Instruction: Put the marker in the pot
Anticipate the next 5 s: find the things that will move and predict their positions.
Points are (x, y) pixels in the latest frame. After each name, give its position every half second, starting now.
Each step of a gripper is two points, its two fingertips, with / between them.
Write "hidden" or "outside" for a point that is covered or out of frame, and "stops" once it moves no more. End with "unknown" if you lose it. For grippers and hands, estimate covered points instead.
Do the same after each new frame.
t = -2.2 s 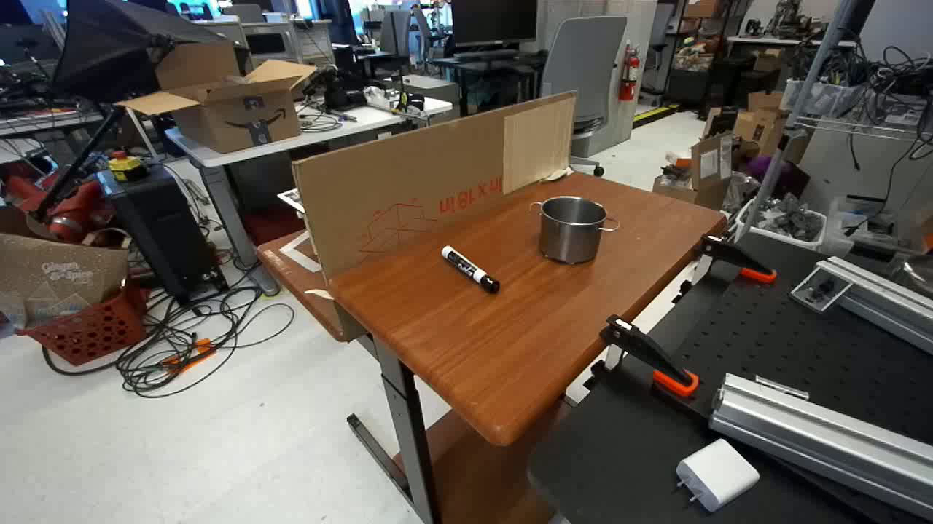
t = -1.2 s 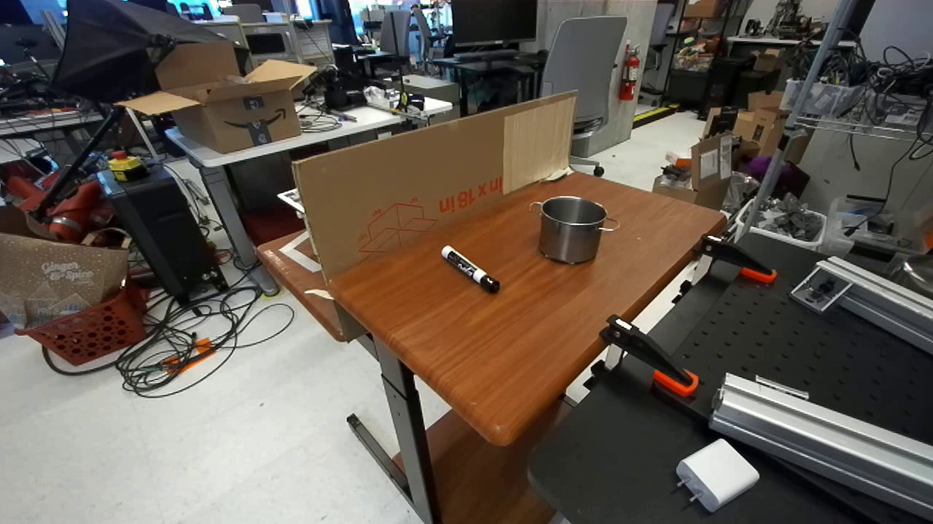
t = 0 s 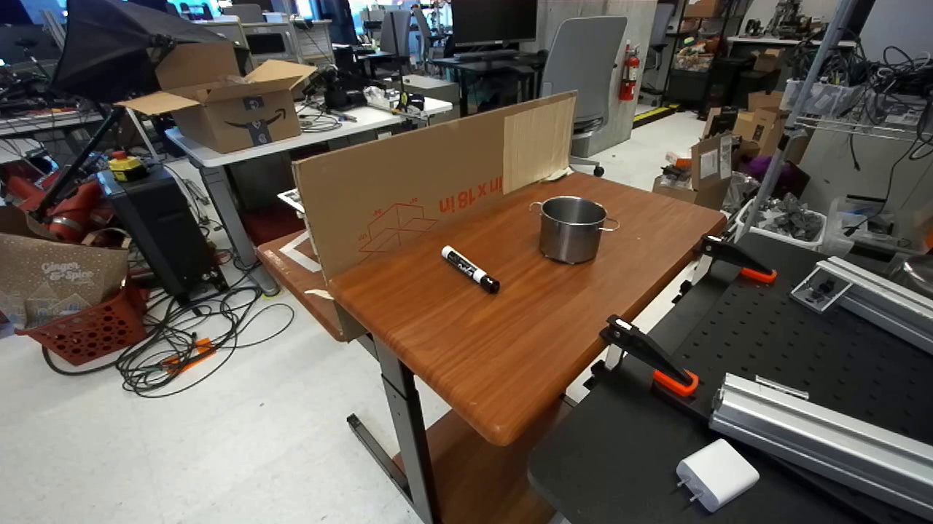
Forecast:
gripper: outside outside outside outside outside outside outside outside outside (670, 1)/outside (599, 81)/(561, 89)

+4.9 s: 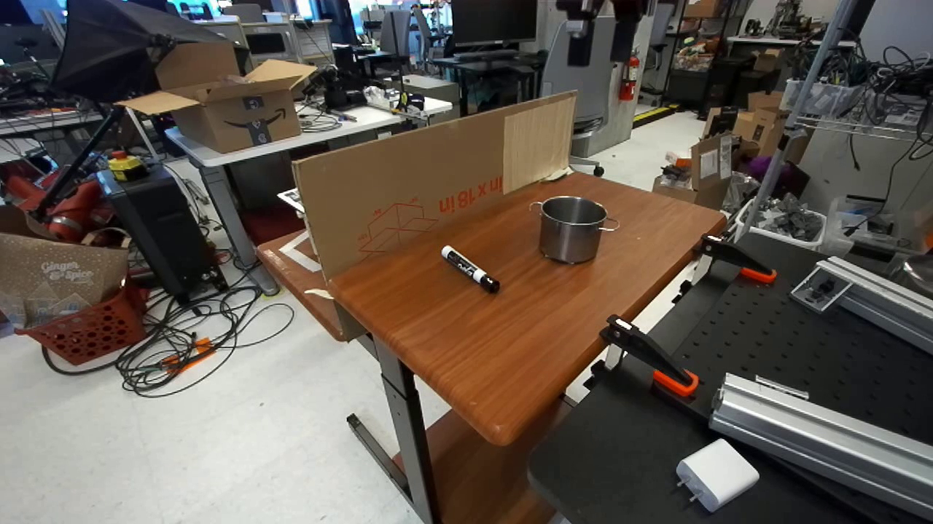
gripper: (619, 61)/(581, 66) (551, 129)/(510, 142) (523, 198)/(480, 219) (518, 245)/(470, 269) (524, 254)/(475, 278) (521, 267)/(475, 294) (503, 277)/(483, 291) (501, 276)/(488, 284) (500, 230)/(487, 236) (520, 221)/(490, 235) (526, 235)/(476, 262)

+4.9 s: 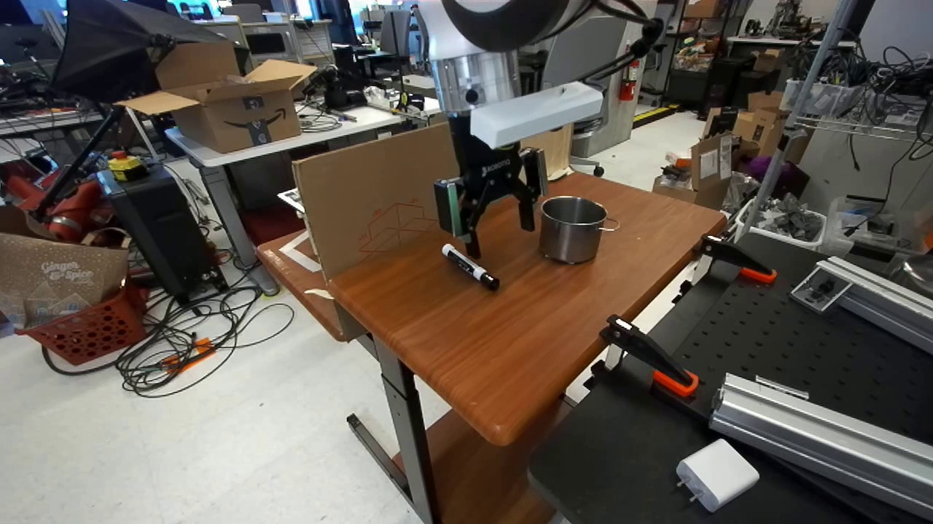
black and white marker: (469, 266) (475, 265) (474, 265) (478, 260) (489, 227) (534, 190) (574, 187) (610, 186) (600, 200) (589, 214) (581, 225)
gripper: (526, 230)/(478, 256) (522, 251)/(475, 278) (509, 265)/(484, 280) (496, 268)/(487, 274) (503, 231)/(493, 237) (562, 192)/(552, 197) (622, 179)/(613, 184) (634, 186)/(625, 191) (627, 198)/(618, 203) (616, 207)/(608, 213) (611, 206)/(594, 217)

